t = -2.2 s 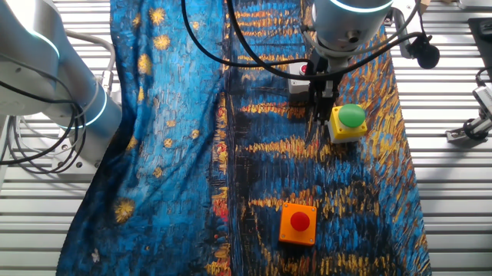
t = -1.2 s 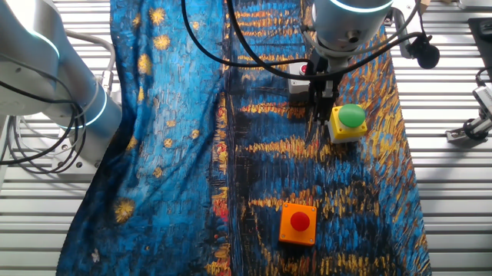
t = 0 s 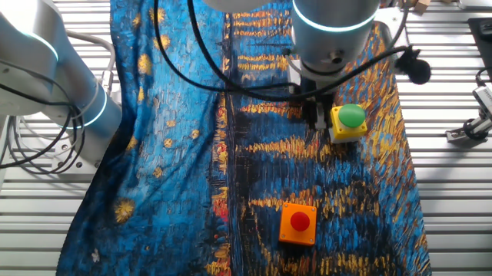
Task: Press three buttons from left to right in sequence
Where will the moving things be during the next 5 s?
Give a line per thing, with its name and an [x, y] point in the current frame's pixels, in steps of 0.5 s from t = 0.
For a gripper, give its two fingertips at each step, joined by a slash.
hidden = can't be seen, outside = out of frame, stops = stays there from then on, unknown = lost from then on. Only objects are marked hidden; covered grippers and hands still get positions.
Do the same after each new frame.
gripper: [310, 117]/[312, 129] [316, 155]/[316, 155] [303, 176]/[303, 176] [304, 176]/[304, 176] [305, 177]/[305, 177] [305, 176]/[305, 176] [303, 176]/[303, 176] [303, 180]/[303, 180] [302, 205]/[302, 205] [308, 213]/[308, 213] [308, 221]/[308, 221]

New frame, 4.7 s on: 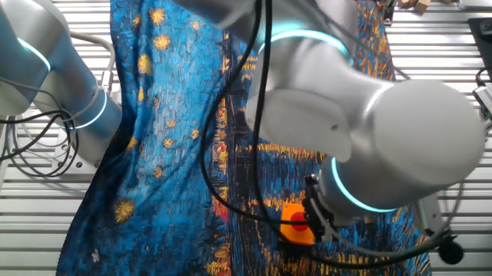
orange box with red button: [298, 224] [288, 223] [282, 222] stops
gripper: [309, 216]/[309, 216] [309, 224]/[309, 224] [311, 222]/[311, 222] [315, 213]/[315, 213] [306, 188]/[306, 188] [309, 172]/[309, 172] [321, 166]/[321, 166] [350, 143]/[350, 143] [371, 128]/[371, 128] stops

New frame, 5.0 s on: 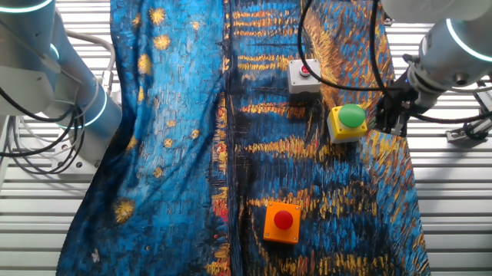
gripper: [373, 127]/[373, 127] [373, 127]/[373, 127] [373, 127]/[373, 127] [375, 121]/[375, 121] [372, 109]/[372, 109] [361, 94]/[361, 94] [361, 96]/[361, 96] [359, 101]/[359, 101] [359, 107]/[359, 107] [358, 112]/[358, 112] [358, 112]/[358, 112]

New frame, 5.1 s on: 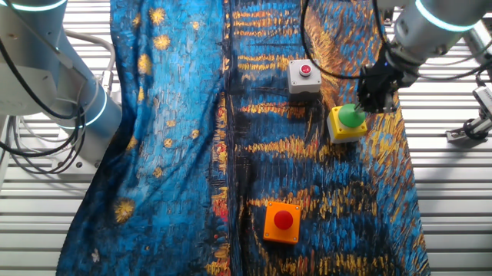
gripper: [359, 111]/[359, 111] [360, 95]/[360, 95] [342, 77]/[342, 77] [329, 62]/[329, 62] [311, 66]/[311, 66] [304, 68]/[304, 68] [306, 67]/[306, 67] [311, 66]/[311, 66] [308, 69]/[308, 69] [309, 70]/[309, 70] [308, 65]/[308, 65]

